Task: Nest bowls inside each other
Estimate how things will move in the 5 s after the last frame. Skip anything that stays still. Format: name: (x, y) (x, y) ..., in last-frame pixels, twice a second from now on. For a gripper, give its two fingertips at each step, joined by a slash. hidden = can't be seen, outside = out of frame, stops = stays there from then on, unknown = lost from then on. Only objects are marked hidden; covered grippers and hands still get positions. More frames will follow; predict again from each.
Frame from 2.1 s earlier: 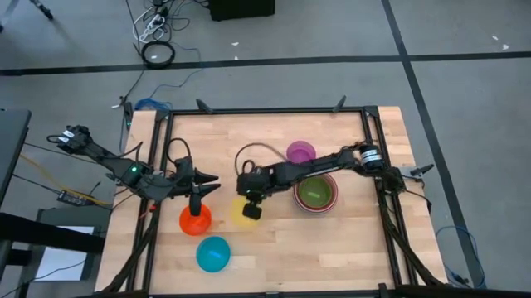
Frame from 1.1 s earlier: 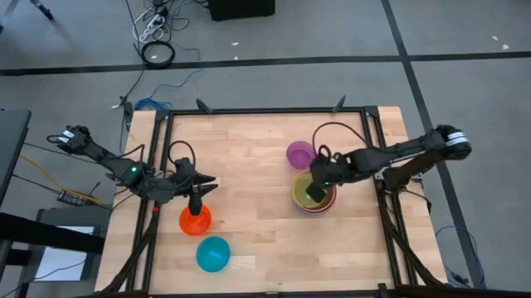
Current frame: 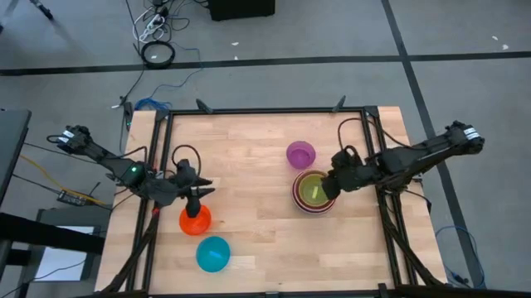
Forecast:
orange bowl: (195, 219) (195, 219) (195, 219) (195, 220) (198, 221) (222, 213) (258, 199) (291, 188) (310, 187) (314, 189) (314, 190)
robot's left gripper: (213, 183)/(215, 189) (195, 198)/(196, 204) (190, 200)/(191, 207) (193, 202)/(195, 208) (197, 206)/(198, 209) (206, 199)/(206, 199) (251, 173)/(251, 173) (290, 170)/(290, 170) (307, 170)/(307, 170) (305, 172)/(307, 177) (290, 170)/(291, 176)
robot's right gripper: (321, 179)/(327, 174) (320, 181)/(326, 175) (317, 183)/(323, 177) (316, 183)/(323, 177) (316, 183)/(322, 177) (316, 182)/(322, 176) (319, 174)/(325, 168) (327, 170)/(332, 163) stops

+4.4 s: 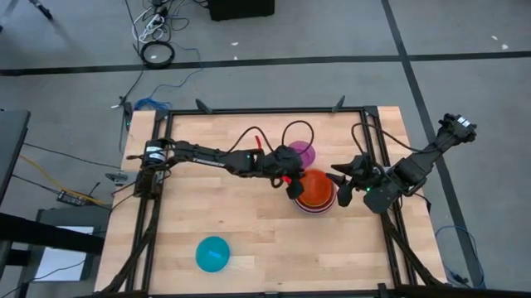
blue bowl: (213, 254) (213, 254) (213, 254) (213, 254) (213, 254) (213, 254) (217, 249) (246, 224) (275, 199) (296, 188) (309, 186)
robot's left gripper: (304, 171)/(306, 175) (300, 171)/(302, 177) (240, 186)/(240, 193) (215, 223)/(213, 230) (210, 234)/(210, 241) (211, 235)/(212, 242) (214, 239)/(214, 239) (241, 214)/(241, 214) (274, 182)/(274, 183) (295, 172)/(295, 172) (307, 170)/(308, 170)

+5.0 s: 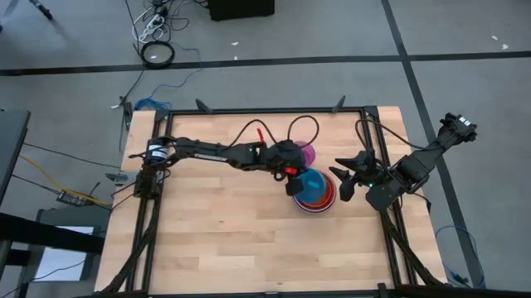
purple bowl: (301, 155) (301, 155) (301, 155) (301, 155) (301, 155) (301, 155) (301, 155) (296, 148) (295, 140) (307, 160) (317, 178)
robot's left gripper: (307, 170)/(308, 170) (308, 170)/(310, 177) (291, 164)/(293, 171) (261, 160)/(263, 168) (247, 164)/(249, 172) (234, 165)/(238, 173) (232, 168)/(235, 175) (232, 167)/(235, 174) (232, 165)/(235, 173) (232, 170)/(235, 177) (232, 171)/(236, 178)
robot's right gripper: (330, 167)/(335, 161) (330, 168)/(335, 161) (329, 161)/(335, 154) (298, 150)/(303, 144) (282, 149)/(287, 143) (281, 156)/(287, 151) (283, 161)/(289, 156) (285, 158)/(285, 157) (284, 146)/(284, 146) (299, 175)/(299, 175) (314, 193)/(314, 193)

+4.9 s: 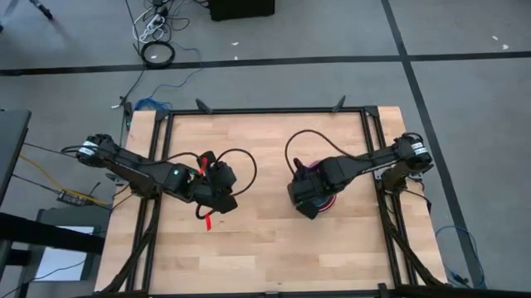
yellow bowl: (314, 190) (314, 190) (314, 190) (314, 190) (314, 190) (295, 175) (279, 164) stops
orange bowl: (314, 190) (314, 190) (314, 190) (314, 190) (314, 190) (295, 175) (279, 164) stops
blue bowl: (314, 190) (314, 190) (314, 190) (314, 190) (314, 190) (295, 175) (279, 164) stops
purple bowl: (318, 175) (313, 186) (313, 188) (314, 190) (314, 190) (295, 175) (279, 164) stops
large pink bowl: (314, 192) (314, 192) (314, 192) (314, 192) (314, 192) (295, 177) (279, 166) stops
robot's left gripper: (232, 172)/(236, 179) (232, 169)/(236, 177) (232, 169)/(235, 177) (231, 169)/(235, 176) (232, 168)/(235, 175) (231, 166)/(235, 173) (232, 165)/(236, 173) (227, 97)/(233, 107) (228, 78)/(232, 85) (216, 123)/(218, 127) (217, 150)/(218, 152)
robot's right gripper: (315, 191)/(315, 191) (307, 200)/(308, 199) (315, 196)/(321, 188) (341, 200)/(346, 194) (341, 206)/(346, 202) (317, 194)/(321, 190) (291, 184)/(294, 179) (298, 141)/(297, 130) (330, 116)/(329, 106) (323, 137)/(321, 129) (319, 154)/(318, 147)

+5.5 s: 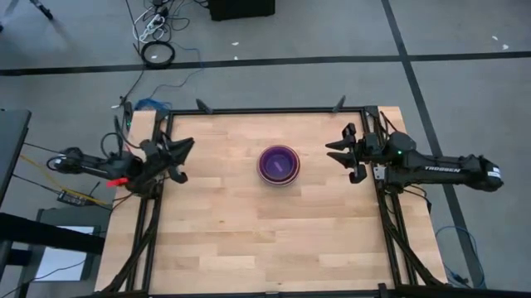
robot's left gripper: (195, 140)/(196, 142) (196, 148)/(197, 150) (209, 173)/(209, 176) (209, 171)/(209, 173) (208, 168)/(208, 170) stops
robot's right gripper: (327, 153)/(326, 146) (325, 150)/(324, 144) (317, 161)/(316, 155) (321, 167)/(320, 161) (334, 158)/(332, 152) (360, 161)/(357, 153) (349, 167)/(346, 160) (328, 173)/(327, 167) stops

